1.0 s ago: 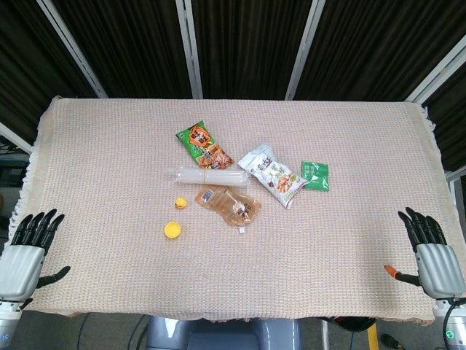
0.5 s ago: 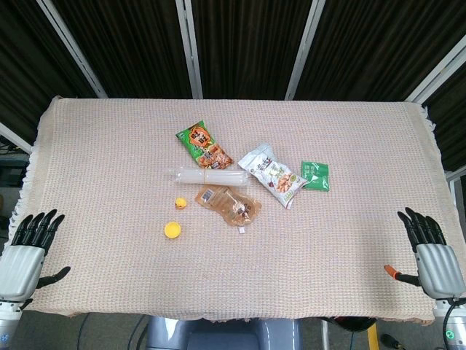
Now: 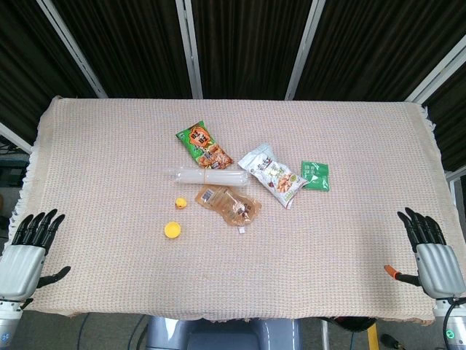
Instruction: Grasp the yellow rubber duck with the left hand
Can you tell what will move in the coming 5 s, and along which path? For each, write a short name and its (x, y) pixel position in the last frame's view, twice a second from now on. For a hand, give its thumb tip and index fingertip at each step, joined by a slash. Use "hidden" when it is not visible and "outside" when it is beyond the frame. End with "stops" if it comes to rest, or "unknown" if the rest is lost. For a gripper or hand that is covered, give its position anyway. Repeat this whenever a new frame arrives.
yellow rubber duck: (181, 203) (181, 203) (181, 203) (181, 203) (181, 203) (181, 203) (180, 203) (185, 205) (170, 225) (168, 227) (172, 228)
left robot hand: (70, 268)/(64, 215) (82, 250)/(80, 201) (123, 226)/(126, 197) (156, 212)/(160, 190) (170, 212)/(176, 193) (178, 211)/(183, 196) (179, 210)/(183, 197) (185, 212)/(188, 196) (168, 233)/(174, 217) (166, 235)/(172, 219) (170, 236)/(175, 221)

